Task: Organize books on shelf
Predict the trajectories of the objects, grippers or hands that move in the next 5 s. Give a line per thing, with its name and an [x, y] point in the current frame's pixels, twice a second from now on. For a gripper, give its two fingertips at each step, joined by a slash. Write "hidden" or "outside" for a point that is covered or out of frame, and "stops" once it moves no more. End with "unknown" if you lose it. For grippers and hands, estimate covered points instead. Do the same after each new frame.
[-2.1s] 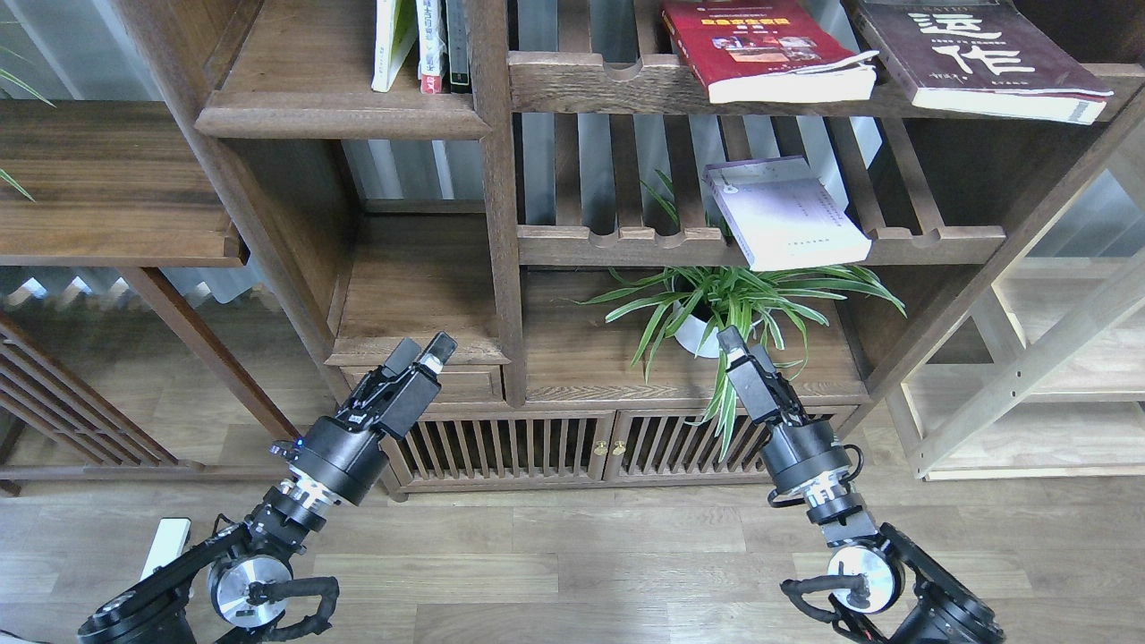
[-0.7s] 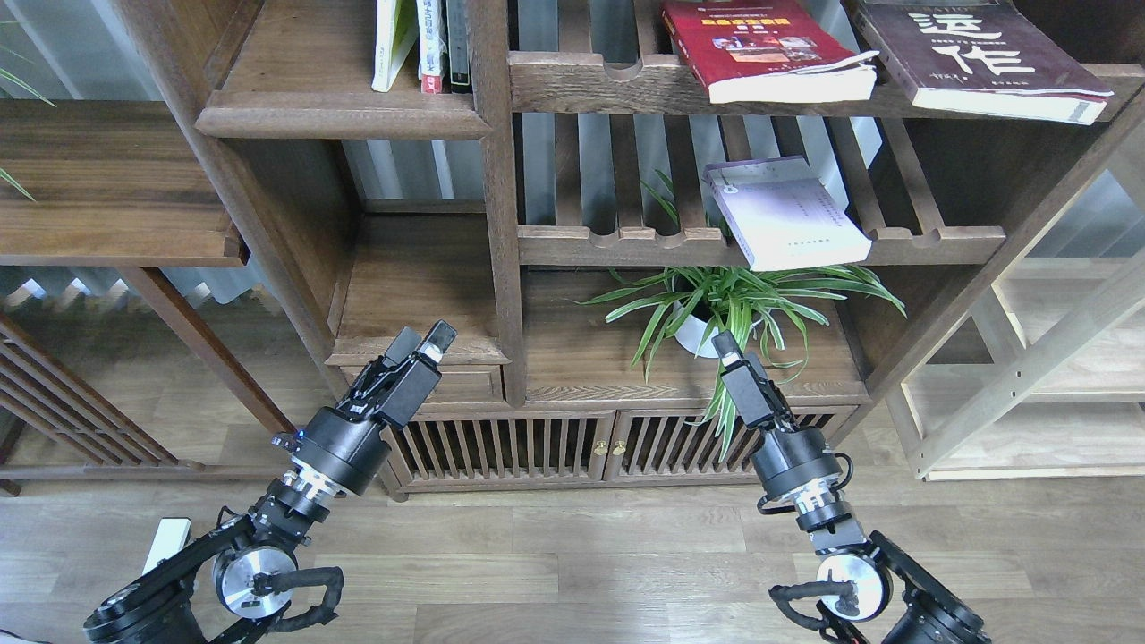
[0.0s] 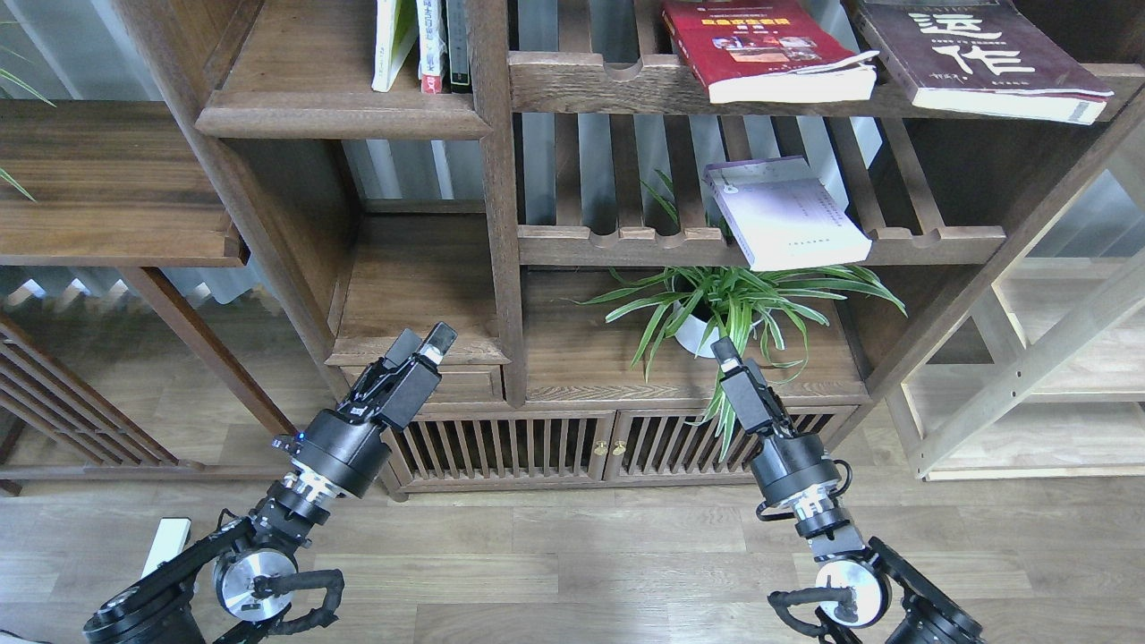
robot's left gripper: [408, 304]/[470, 359] [408, 303]/[470, 358] [408, 303]/[471, 357] [407, 302]/[469, 356] [407, 302]/[469, 356] [405, 307]/[466, 361] [389, 317]/[449, 371] [375, 329]/[435, 382] [371, 335]/[433, 387] [339, 345]/[402, 395] [321, 348]/[385, 398]
robot's right gripper: [776, 329]/[709, 366] [774, 329]/[707, 365] [774, 330]/[707, 366] [771, 331]/[704, 367] [771, 331]/[704, 367] [770, 337]/[704, 373] [805, 339]/[734, 369] [848, 319]/[774, 340] [811, 298]/[738, 321] [814, 272]/[742, 296] [825, 256]/[752, 278]

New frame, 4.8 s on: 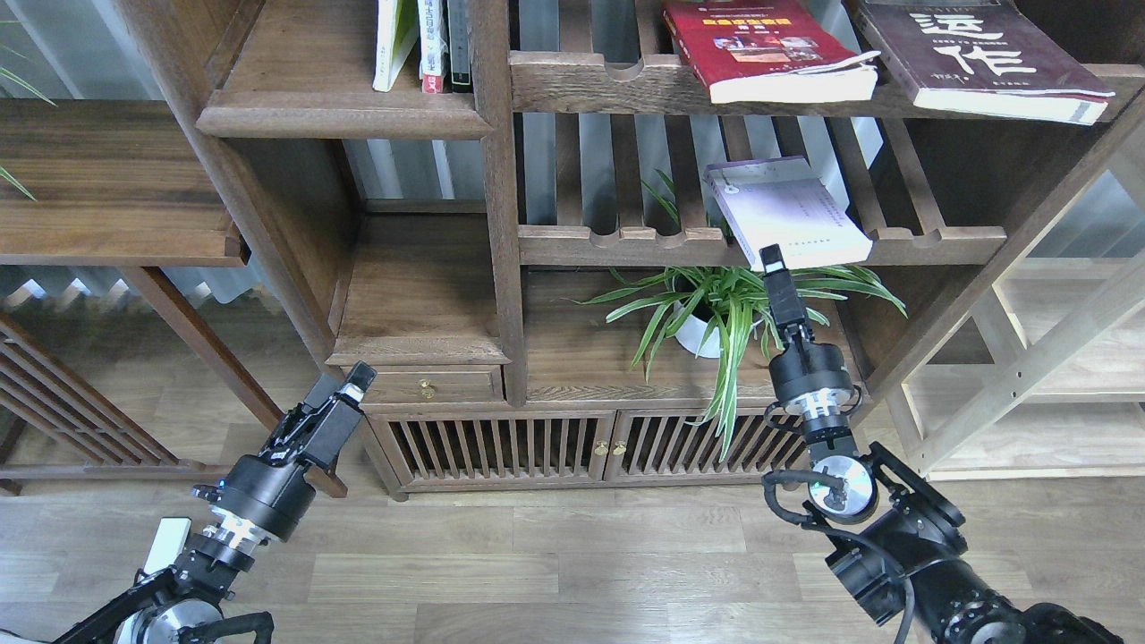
robot's left gripper: [324, 348]/[388, 398] [307, 352]/[373, 401] [293, 354]/[361, 402] [285, 359]/[354, 406] [277, 356]/[346, 403] stops
robot's right gripper: [822, 255]/[749, 279] [832, 252]/[758, 272] [832, 248]/[758, 266] [830, 252]/[759, 271] [839, 244]/[769, 265] [843, 245]/[782, 264] [829, 244]/[791, 256] [811, 252]/[779, 261] [804, 251]/[773, 260] [820, 256]/[769, 272] [840, 246]/[785, 261]

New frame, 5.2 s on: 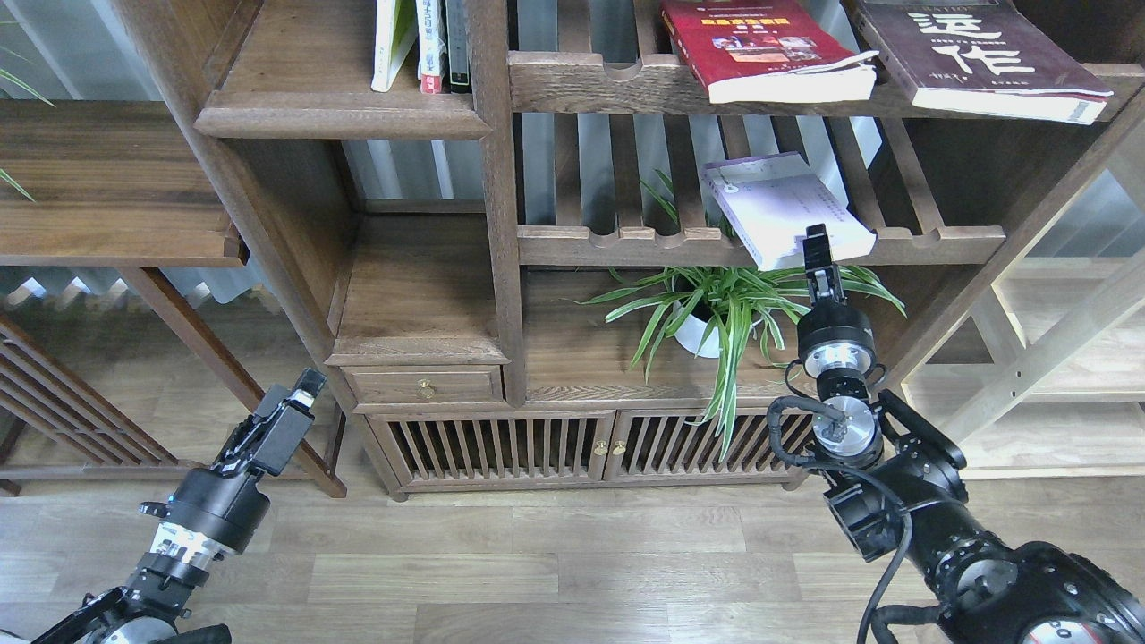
pale lavender book: [789, 211] [789, 210] [787, 208] [780, 211] [765, 220] [718, 241] [665, 284] [633, 309] [602, 334] [598, 341] [589, 350]
robot's left gripper: [274, 357]/[343, 404] [274, 356]/[343, 403] [269, 353]/[340, 399] [267, 350]/[337, 397] [274, 344]/[344, 391] [275, 327]/[347, 373] [342, 374]/[403, 425] [400, 404]/[450, 459] [364, 369]/[420, 431] [370, 310]/[442, 365] [372, 416]/[439, 461]
robot's right gripper: [857, 251]/[804, 263] [833, 243]/[793, 253] [825, 246]/[804, 250] [809, 253]/[790, 256] [782, 261]/[762, 264] [755, 287]/[734, 290] [679, 332]/[659, 337] [645, 354]/[625, 361] [648, 369]/[627, 376] stops

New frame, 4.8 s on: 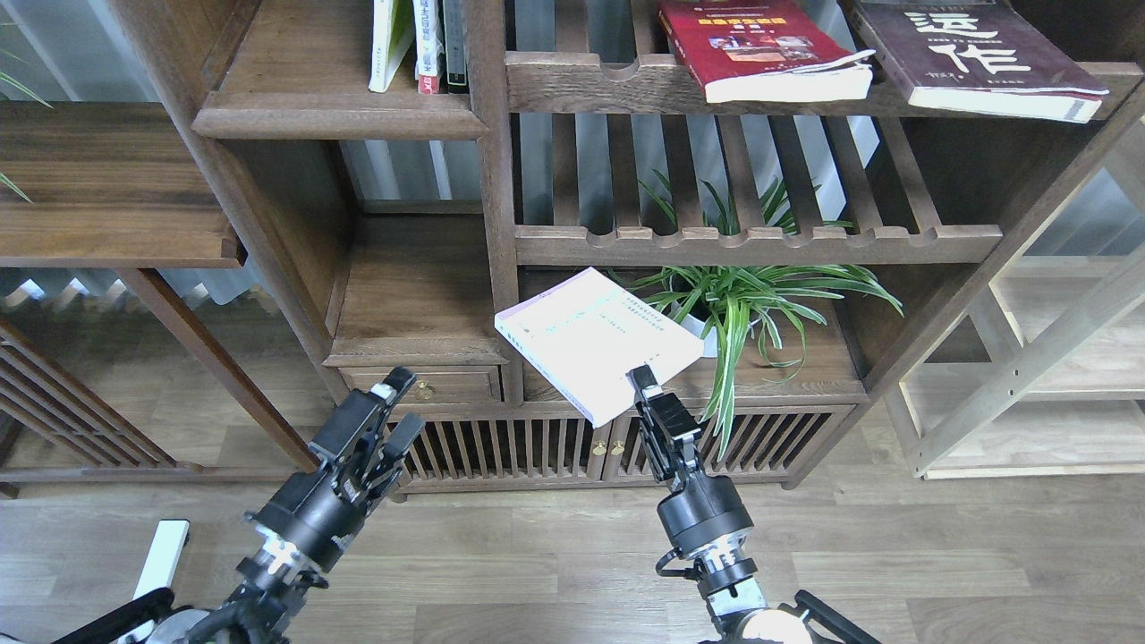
pale lavender book: [598, 345] [571, 359] [541, 385] [499, 394] [483, 402] [477, 411] [476, 414] [477, 412] [463, 409] [423, 394] [368, 370]
robot's left gripper: [385, 384]/[455, 427] [359, 423]/[423, 471] [380, 422]/[442, 470] [406, 421]/[467, 464] [419, 419]/[467, 452] [444, 428]/[480, 456] [452, 422]/[475, 440] [450, 417]/[465, 428] [455, 427]/[466, 435] [415, 404]/[420, 408] [356, 375]/[359, 378]
robot's right gripper: [649, 372]/[626, 381] [620, 385]/[597, 396] [596, 399]/[575, 411] [565, 413]/[545, 424] [553, 420]/[534, 433] [549, 429]/[530, 441] [549, 430]/[530, 443] [549, 445]/[529, 458] [553, 458]/[530, 474] [642, 434]/[607, 450] [648, 428]/[613, 444]

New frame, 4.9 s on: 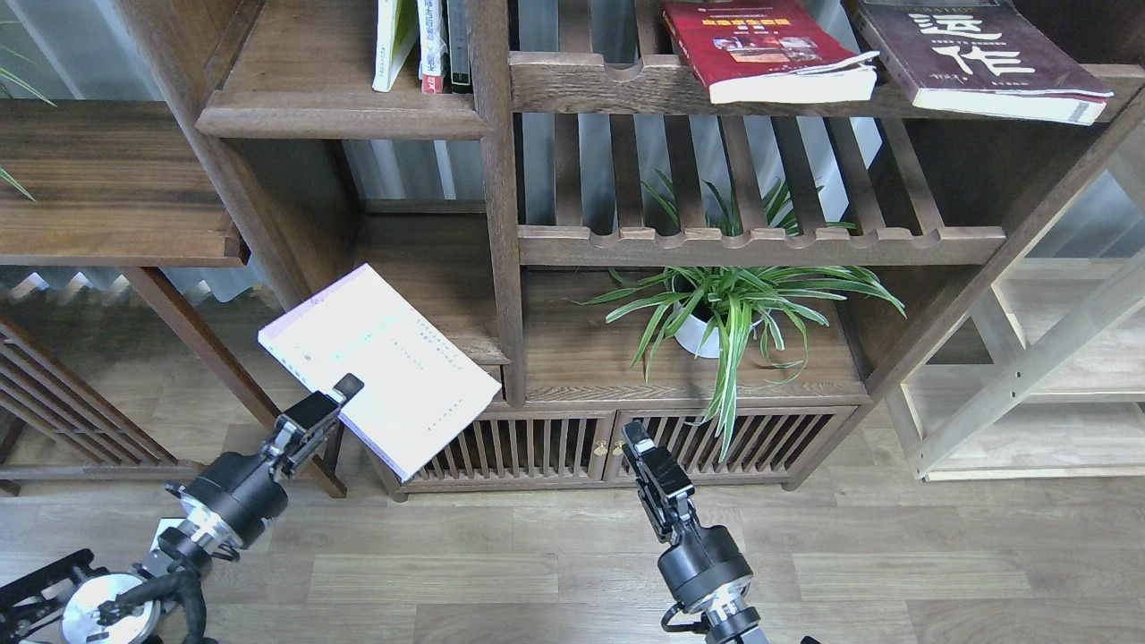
pale lavender book: [378, 370] [292, 367] [302, 422] [268, 367] [252, 340] [249, 324] [232, 255] [199, 207] [181, 126] [195, 76] [216, 46]
robot's left gripper: [361, 379]/[364, 382] [272, 391]/[278, 397] [295, 437]/[301, 442] [267, 383]/[273, 388] [246, 362]/[252, 366] [245, 339]/[251, 344] [232, 277]/[238, 280] [197, 235]/[202, 239] [177, 142]/[180, 145] [183, 65]/[185, 67] [154, 23]/[155, 26]
robot's right gripper: [648, 428]/[614, 444] [648, 431]/[613, 448] [651, 438]/[616, 454] [657, 443]/[620, 460] stops

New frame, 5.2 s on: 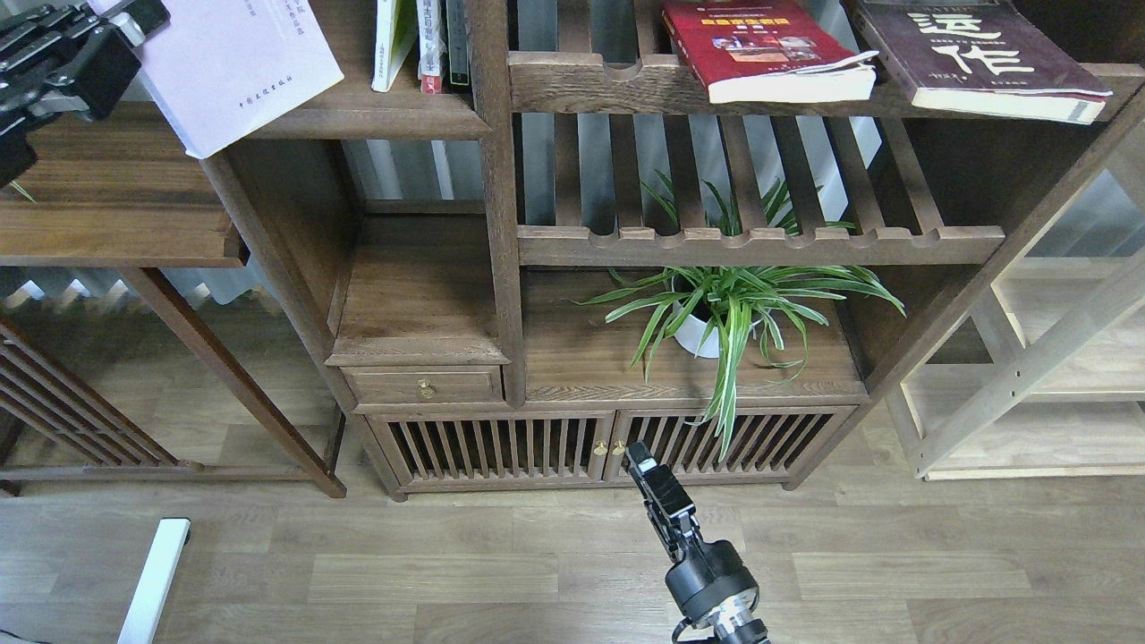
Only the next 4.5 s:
pale lavender book: [224, 36] [247, 24] [257, 19] [266, 16] [280, 13] [292, 9] [316, 6] [335, 8] [331, 15] [327, 23]
robot's right gripper: [657, 448]/[618, 468] [655, 447]/[616, 468] [653, 448]/[614, 469] [647, 462]/[609, 484] [646, 470]/[607, 492] [652, 487]/[613, 508] [664, 515]/[624, 534] [679, 522]/[639, 539] [682, 535]/[642, 552] [684, 540]/[644, 557]

